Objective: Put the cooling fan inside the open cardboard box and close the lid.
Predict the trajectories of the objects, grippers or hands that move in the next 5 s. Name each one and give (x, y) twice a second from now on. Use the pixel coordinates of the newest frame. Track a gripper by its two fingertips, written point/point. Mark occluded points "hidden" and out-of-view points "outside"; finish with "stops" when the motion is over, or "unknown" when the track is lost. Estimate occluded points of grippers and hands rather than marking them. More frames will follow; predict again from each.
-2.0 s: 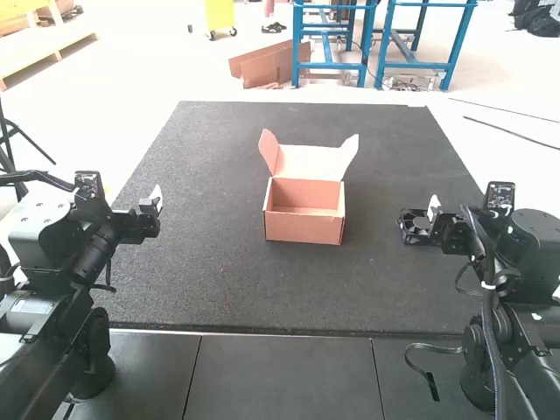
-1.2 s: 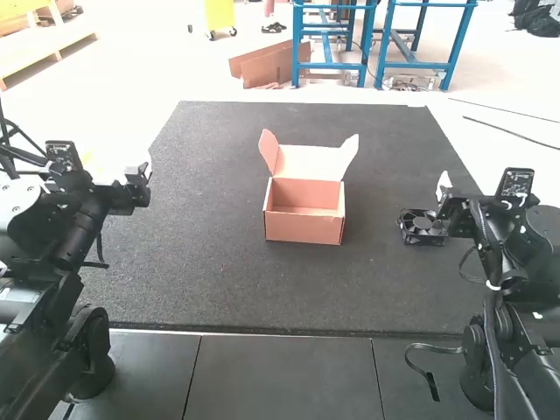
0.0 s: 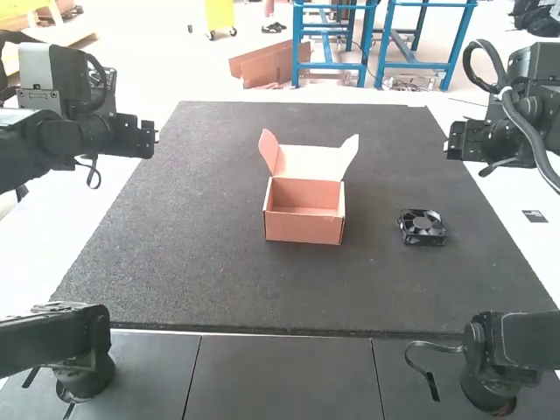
black cooling fan: (422, 227) (422, 227) (422, 227) (422, 227) (422, 227) (426, 230) (405, 151) (336, 155) (308, 180) (307, 195) (308, 204)
robot's left gripper: (106, 130)/(156, 134) (93, 141)/(143, 153) (119, 159)/(165, 164) (120, 157)/(166, 163) (121, 159)/(167, 164) (119, 152)/(165, 157) (120, 159)/(166, 164) (120, 157)/(166, 162) (120, 157)/(166, 161) (120, 157)/(166, 160) (149, 158)/(191, 162)
robot's right gripper: (451, 150)/(500, 152) (439, 183)/(482, 189) (442, 212)/(482, 215) (440, 217)/(478, 219) (441, 228)/(471, 229) (447, 230)/(447, 230) (430, 156)/(430, 156) (358, 161)/(358, 161) (324, 178)/(324, 178) (324, 197)/(331, 199) (309, 143)/(344, 152)

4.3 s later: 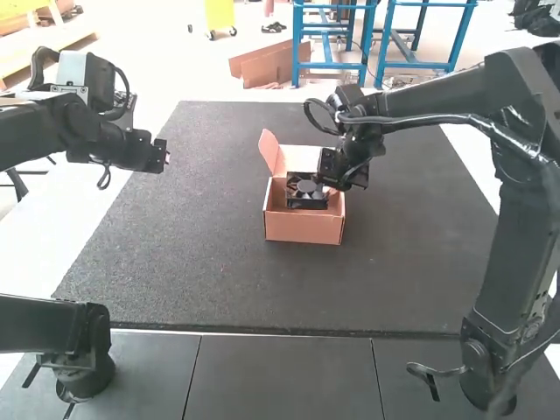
black cooling fan: (307, 191) (308, 200) (308, 210) (309, 217) stops
robot's left gripper: (120, 157)/(166, 160) (127, 152)/(173, 155) (175, 154)/(215, 157) (195, 144)/(232, 146) (215, 139)/(249, 139) (237, 140)/(271, 138) (238, 140)/(271, 138) (238, 141)/(271, 140) (238, 140)/(272, 138) (242, 147)/(276, 146) (240, 151)/(274, 150)
robot's right gripper: (327, 190)/(327, 190) (301, 176)/(335, 185) (340, 124)/(375, 129) (342, 131)/(376, 135) (336, 122)/(367, 127) (342, 127)/(362, 131) (347, 136)/(359, 139) (351, 139)/(352, 139) (352, 140)/(352, 140) (347, 143)/(347, 143) (338, 156)/(338, 156)

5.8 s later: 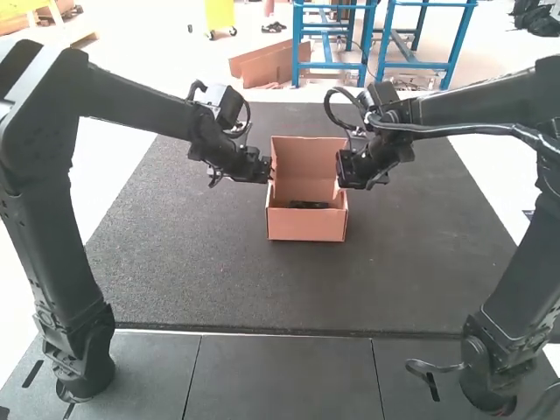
brown cardboard box: (307, 189) (307, 196) (307, 199) (307, 199) (307, 199) (307, 199) (307, 201) (307, 206) (307, 212) stops
robot's left gripper: (239, 178)/(273, 179) (229, 179)/(265, 180) (225, 168)/(262, 170) (217, 113)/(257, 115) (244, 120)/(282, 125) (246, 138)/(283, 145) (246, 147)/(282, 154) (248, 170)/(282, 179) (251, 176)/(285, 185) (223, 74)/(261, 76) (177, 50)/(221, 52)
robot's right gripper: (338, 187)/(338, 187) (346, 203)/(346, 203) (333, 210)/(359, 206) (329, 191)/(364, 186) (387, 139)/(427, 141) (389, 154)/(429, 156) (383, 160)/(422, 164) (381, 166)/(419, 170) (382, 166)/(421, 169) (386, 131)/(425, 135) (399, 120)/(441, 120)

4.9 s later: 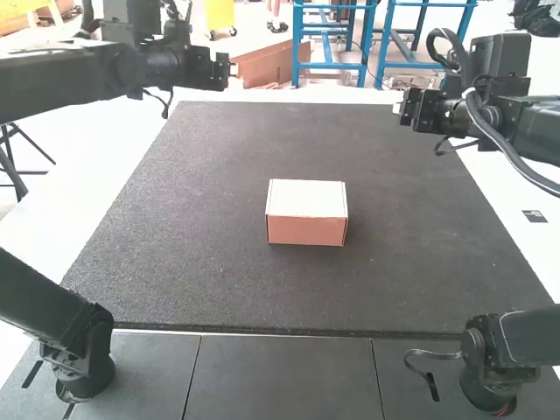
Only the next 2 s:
robot's left gripper: (194, 65)/(235, 68) (141, 103)/(189, 107) (123, 155)/(171, 159) (120, 173)/(168, 174) (111, 188)/(159, 185)
robot's right gripper: (397, 110)/(439, 112) (416, 133)/(462, 133) (417, 175)/(464, 172) (419, 197)/(467, 192) (429, 202)/(478, 200)

